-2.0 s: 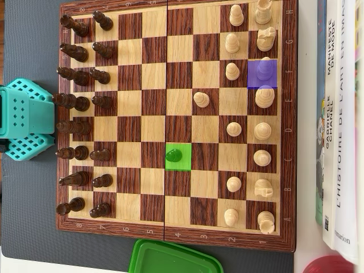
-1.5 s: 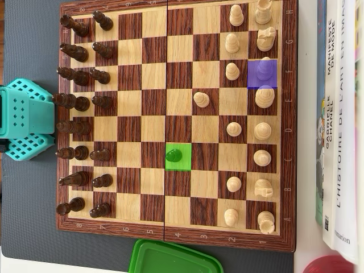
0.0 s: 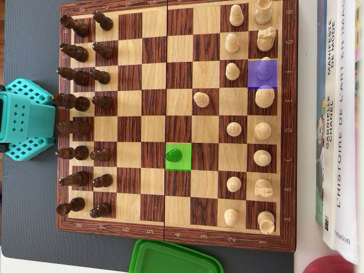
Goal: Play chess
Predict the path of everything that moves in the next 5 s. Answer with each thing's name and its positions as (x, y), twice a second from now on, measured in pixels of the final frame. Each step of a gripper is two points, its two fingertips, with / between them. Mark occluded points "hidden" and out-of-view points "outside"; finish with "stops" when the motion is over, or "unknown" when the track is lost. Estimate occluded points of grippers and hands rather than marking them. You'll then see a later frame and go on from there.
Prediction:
gripper: outside (139, 127)/(137, 147) (135, 140)/(133, 157) (155, 141)/(153, 157) (172, 143)/(170, 158) (176, 146)/(175, 160) (175, 145)/(174, 159) (175, 144)/(174, 158) (175, 144)/(174, 158) (175, 144)/(174, 157) (175, 145)/(175, 149)

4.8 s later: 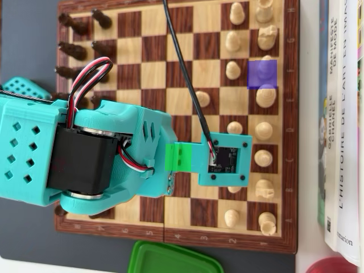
dark brown pawn: hidden hidden (136, 205) (149, 245) (161, 258) (163, 262) (167, 266) hidden (166, 271) (168, 270) (173, 268)
gripper: (175, 145)/(174, 149) (161, 148)/(160, 153) (130, 205)/(129, 210) (155, 242)/(154, 247) (162, 256)/(160, 260) (165, 260)/(163, 265) (166, 259)/(164, 271) (170, 255)/(167, 272) (149, 178)/(147, 197) (148, 87)/(149, 106) (176, 58)/(178, 77)

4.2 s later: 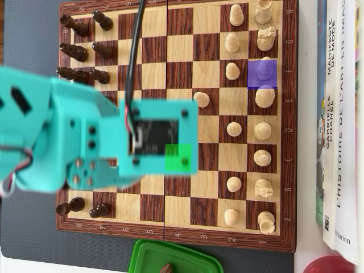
dark brown pawn: (166, 271) (170, 269) (174, 267) (171, 268) (170, 269) (174, 267) (172, 268) (171, 268) (172, 268) stops
gripper: (147, 137)/(146, 156) (154, 71)/(156, 90) (186, 44)/(189, 62) (221, 33)/(225, 51) (243, 35)/(247, 53) (256, 42)/(259, 60) (262, 41)/(265, 59) (265, 43)/(269, 61) (270, 45)/(273, 62) (274, 48)/(277, 65) (274, 48)/(277, 65)

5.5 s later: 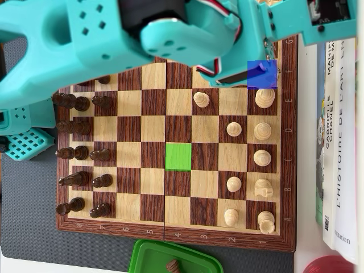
white bishop: hidden hidden (266, 68) (263, 66) (250, 59) (234, 60) hidden hidden hidden hidden (173, 154)
gripper: (273, 48)/(276, 61) (269, 51)/(271, 63) (268, 51)/(269, 57) (269, 50)/(269, 56) (256, 42)/(257, 48) (234, 51)/(235, 58) (197, 97)/(197, 103) (172, 141)/(171, 146) (184, 155)/(183, 160) (183, 155)/(182, 160) (176, 153)/(175, 158)

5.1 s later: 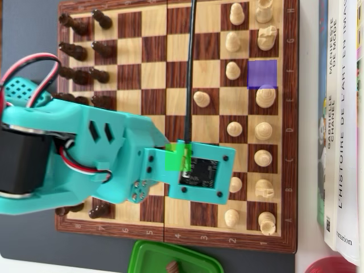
gripper: (170, 151)/(169, 156) (169, 149)/(168, 154) (170, 143)/(169, 148) (170, 146)/(169, 151) (170, 146)/(168, 157) (170, 146)/(168, 157) (170, 146)/(169, 151) (172, 147)/(171, 152) (170, 153)/(170, 159) (161, 149)/(161, 155) (169, 148)/(168, 154)

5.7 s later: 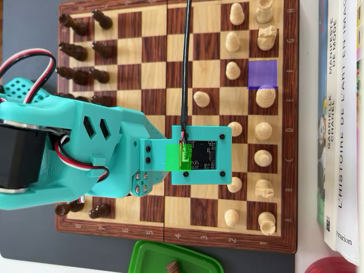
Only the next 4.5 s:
gripper: (169, 149)/(169, 154) (170, 149)/(170, 159) (172, 143)/(172, 153) (172, 143)/(172, 154) (153, 141)/(153, 154) (124, 138)/(122, 155) (109, 104)/(106, 124) outside outside outside

